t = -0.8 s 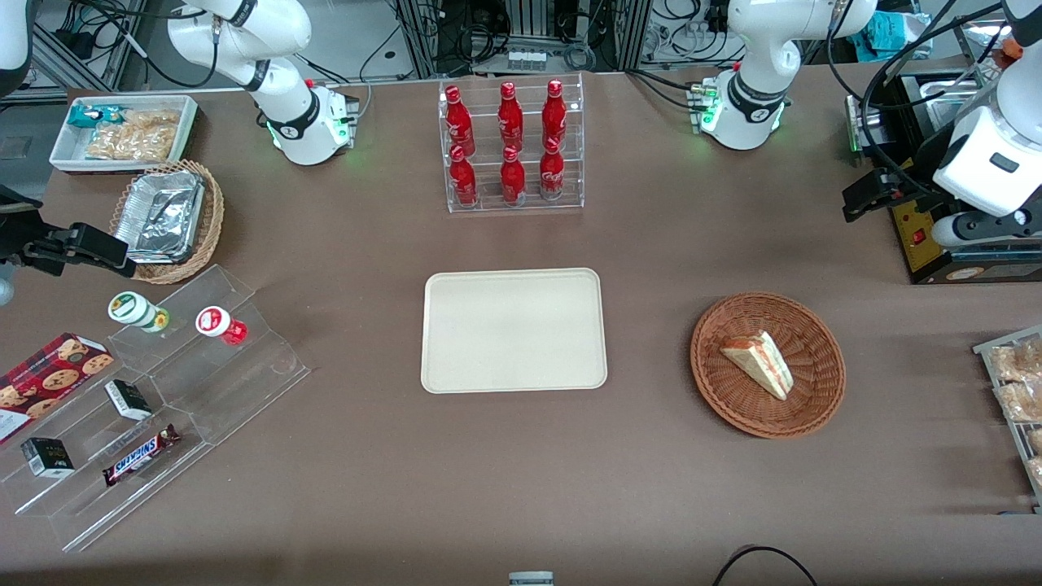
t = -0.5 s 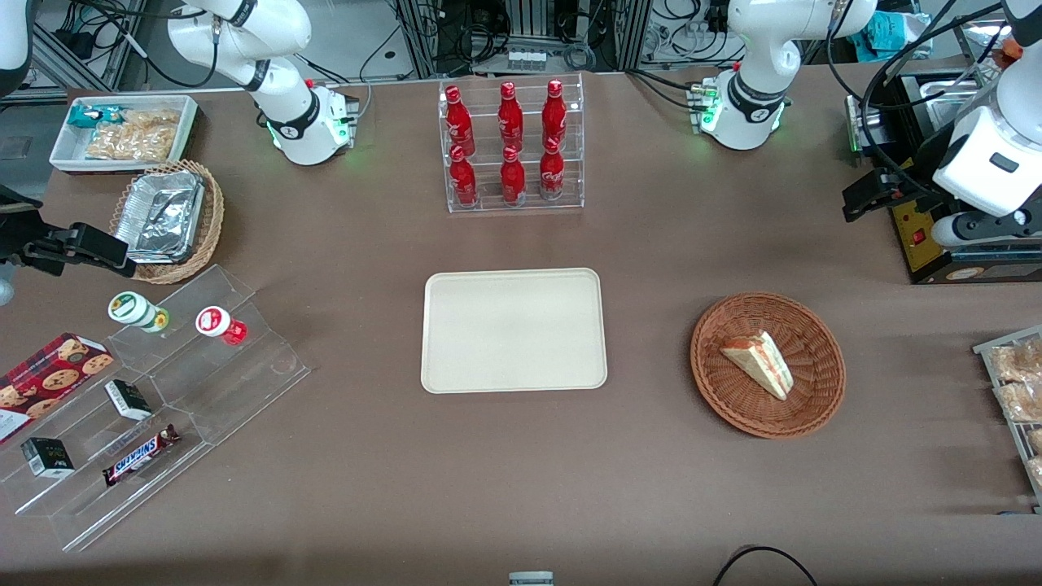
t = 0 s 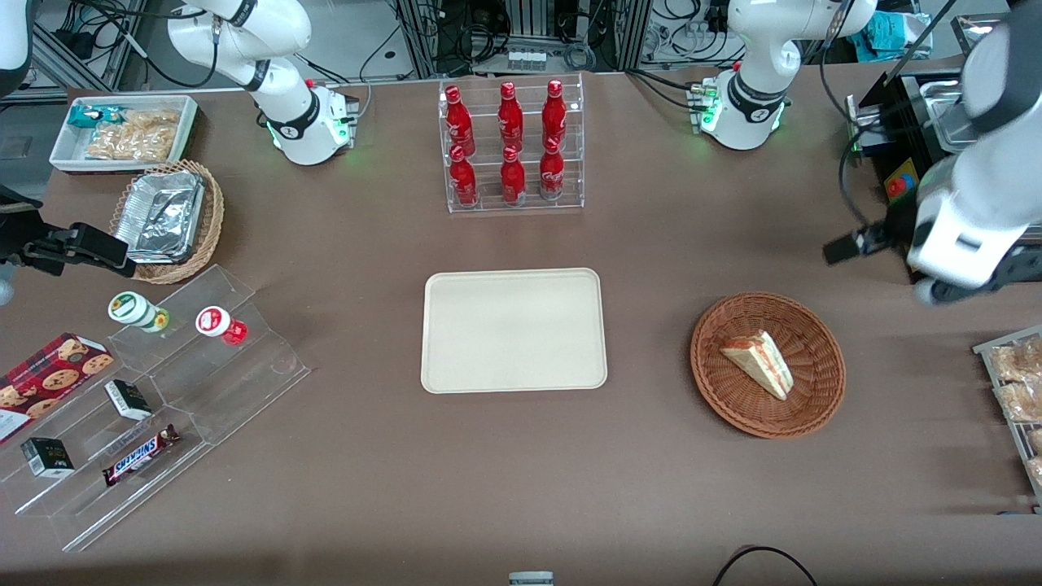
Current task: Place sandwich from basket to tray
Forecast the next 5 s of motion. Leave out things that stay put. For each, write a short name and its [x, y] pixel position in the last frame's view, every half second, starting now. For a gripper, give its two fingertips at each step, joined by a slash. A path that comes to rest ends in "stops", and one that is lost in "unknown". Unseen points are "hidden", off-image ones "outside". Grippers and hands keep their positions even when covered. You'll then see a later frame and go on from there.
triangular sandwich: [759, 363] [759, 363] [759, 363] [757, 362] [750, 357] hidden hidden hidden [515, 330] stops
gripper: [831, 255]/[889, 235] [779, 349]/[821, 321] [756, 369]/[791, 338] [748, 369]/[776, 339] [758, 364]/[769, 351] [669, 337]/[678, 332] [554, 331]/[564, 328] [515, 316]/[526, 316] [510, 321]/[529, 320] [527, 320]/[576, 315] [663, 303]/[719, 298]

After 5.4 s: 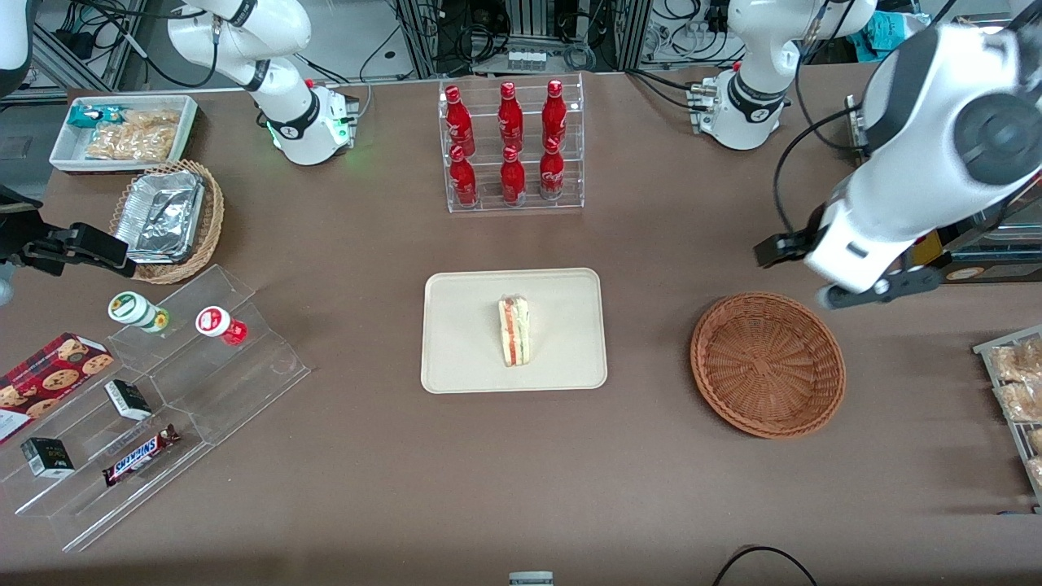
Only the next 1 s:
gripper: [767, 261]/[827, 249] [797, 250]/[858, 237] [830, 244]/[894, 235]

